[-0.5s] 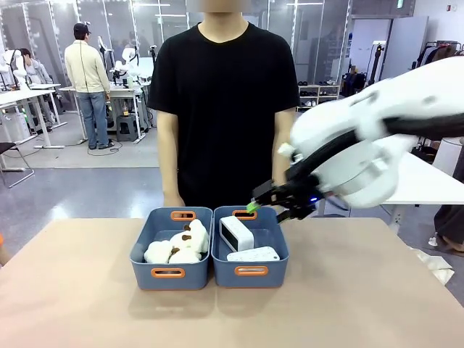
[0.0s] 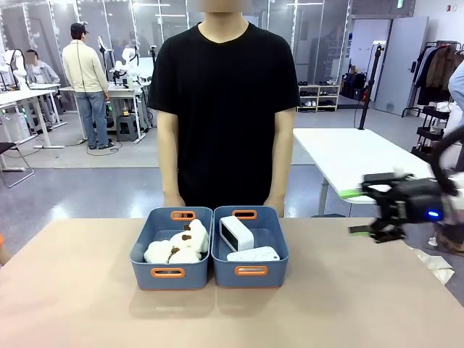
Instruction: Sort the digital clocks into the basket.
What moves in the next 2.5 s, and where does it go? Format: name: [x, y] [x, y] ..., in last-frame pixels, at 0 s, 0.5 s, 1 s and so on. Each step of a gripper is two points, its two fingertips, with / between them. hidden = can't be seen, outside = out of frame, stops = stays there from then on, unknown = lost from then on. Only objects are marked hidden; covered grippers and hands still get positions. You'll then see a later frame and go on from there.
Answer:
robot's right gripper: [347, 230]/[340, 196] [442, 264]/[445, 226] [463, 277]/outside [462, 276]/outside stops

